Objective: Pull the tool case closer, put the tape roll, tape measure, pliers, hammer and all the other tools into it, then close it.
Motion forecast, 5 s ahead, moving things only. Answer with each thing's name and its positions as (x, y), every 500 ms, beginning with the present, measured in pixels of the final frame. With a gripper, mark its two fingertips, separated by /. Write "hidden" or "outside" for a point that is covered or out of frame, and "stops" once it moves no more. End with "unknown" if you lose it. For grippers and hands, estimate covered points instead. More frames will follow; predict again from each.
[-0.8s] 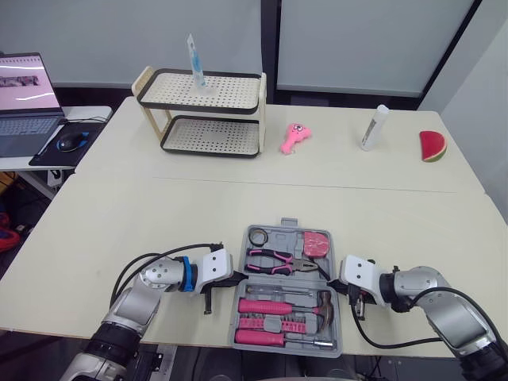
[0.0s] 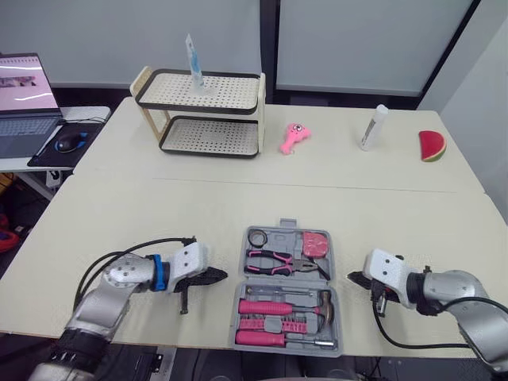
grey tool case: (287, 289) (287, 289) (287, 289) (287, 289) (287, 289) (283, 286) (282, 287) (283, 291) (286, 304) (286, 316) (286, 316)
left gripper: (228, 274)/(227, 276) (268, 317)/(267, 320) (280, 325)/(278, 328) (282, 325)/(280, 329) (282, 326)/(280, 329) (278, 327)/(277, 330) (264, 326)/(262, 329) (240, 324)/(239, 327) (208, 324)/(207, 327) (201, 315)/(200, 317) (229, 309)/(228, 311)
right gripper: (348, 275)/(347, 277) (341, 274)/(341, 276) (342, 269)/(341, 271) (333, 251)/(331, 249) (317, 247)/(312, 241) (305, 245)/(300, 235) (302, 241)/(297, 240) (304, 239)/(299, 260) (321, 264)/(322, 304) (358, 291)/(361, 334) (345, 295)/(345, 307)

